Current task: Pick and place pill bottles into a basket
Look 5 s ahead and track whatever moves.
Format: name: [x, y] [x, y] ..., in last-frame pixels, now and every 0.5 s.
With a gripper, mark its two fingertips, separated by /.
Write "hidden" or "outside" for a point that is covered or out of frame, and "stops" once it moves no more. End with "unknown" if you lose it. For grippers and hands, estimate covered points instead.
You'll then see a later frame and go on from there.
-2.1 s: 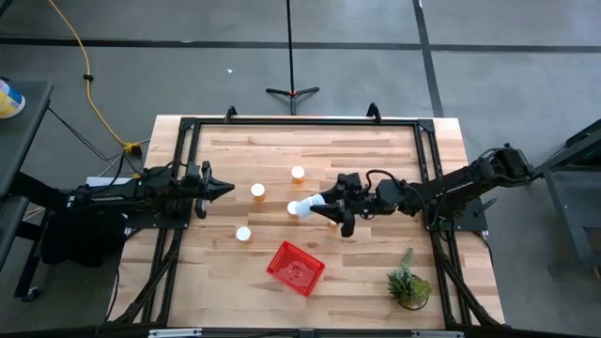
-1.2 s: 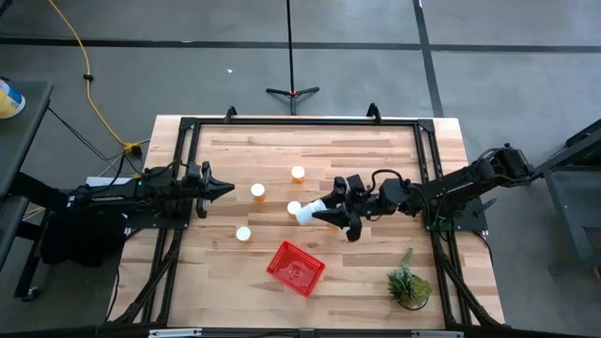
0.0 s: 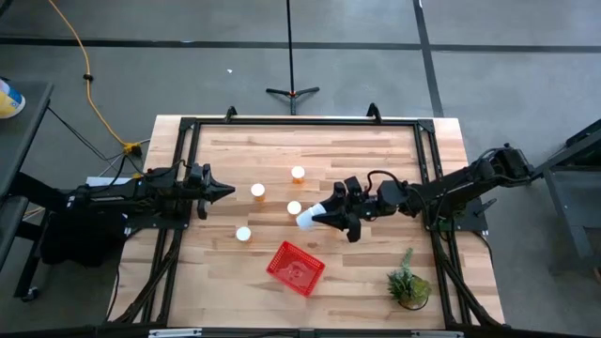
white pill bottle: [311, 217] [314, 208] [316, 214] [309, 222] [300, 235] [294, 246] [297, 250] [301, 252] [301, 253] [297, 259] [300, 262]
robot's right gripper: [313, 217]/[311, 210] [314, 211]/[315, 203] [317, 217]/[318, 208] [307, 226]/[309, 217] [297, 243]/[299, 233] [292, 249]/[294, 239] [295, 252]/[297, 242] [299, 257]/[300, 247] [301, 258]/[303, 248] [292, 262]/[293, 251] [297, 266]/[298, 256]

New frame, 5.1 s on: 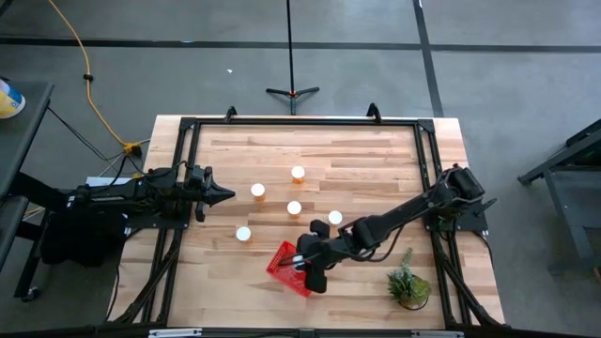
robot's right gripper: [297, 267]/[298, 257] [302, 270]/[304, 259] [304, 270]/[305, 259] [304, 272]/[305, 261] [305, 275]/[307, 264] stops

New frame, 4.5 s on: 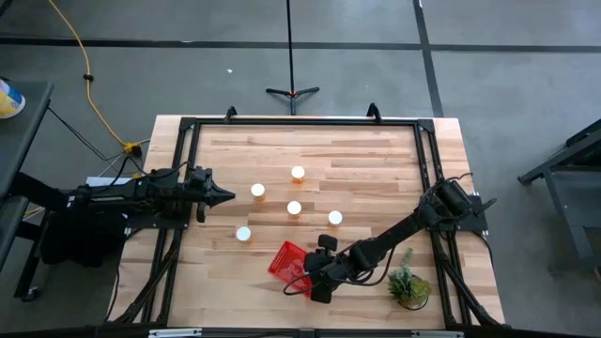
robot's right gripper: [308, 275]/[309, 265] [308, 277]/[310, 264] [310, 279]/[311, 266] [310, 282]/[312, 267] [311, 283]/[312, 268] [309, 283]/[309, 267] [304, 271]/[306, 254] [293, 241]/[296, 224] [320, 198]/[325, 181] [335, 194]/[338, 179] [337, 206]/[340, 193]

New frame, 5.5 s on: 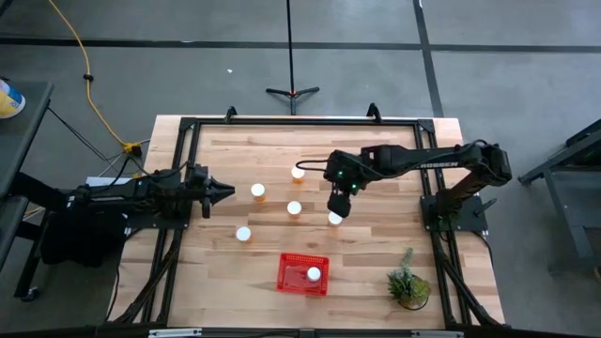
robot's right gripper: [328, 203]/[333, 190] [329, 217]/[331, 196] [331, 221]/[334, 200] [333, 227]/[333, 206] [332, 229]/[332, 209] stops

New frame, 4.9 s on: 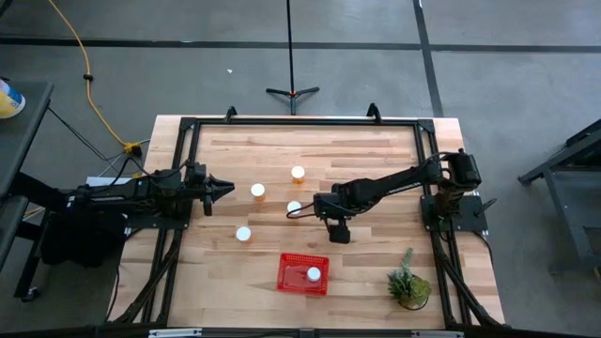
orange pill bottle with white cap: [332, 220] [332, 219] [332, 218] [330, 218] [323, 221] [316, 224] [310, 229] [304, 241] [299, 254] [296, 263] [298, 268]
robot's right gripper: [332, 229]/[333, 212] [332, 226]/[333, 212] [332, 225]/[333, 214] [333, 225]/[333, 215] [323, 224]/[324, 213] [315, 227]/[316, 215] [307, 235]/[308, 223] [299, 243]/[302, 231] [297, 257]/[300, 245] [293, 271]/[295, 258] [295, 274]/[296, 261]

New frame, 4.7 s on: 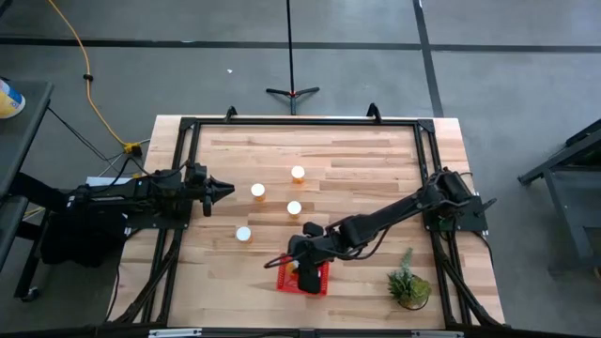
robot's right gripper: [293, 271]/[295, 259] [296, 274]/[296, 262] [298, 275]/[298, 262] [300, 274]/[299, 262] [298, 274]/[295, 261] [297, 274]/[294, 262] [297, 274]/[294, 262] [299, 276]/[295, 261] [298, 276]/[294, 257] [275, 257]/[276, 237] [262, 226]/[265, 203]

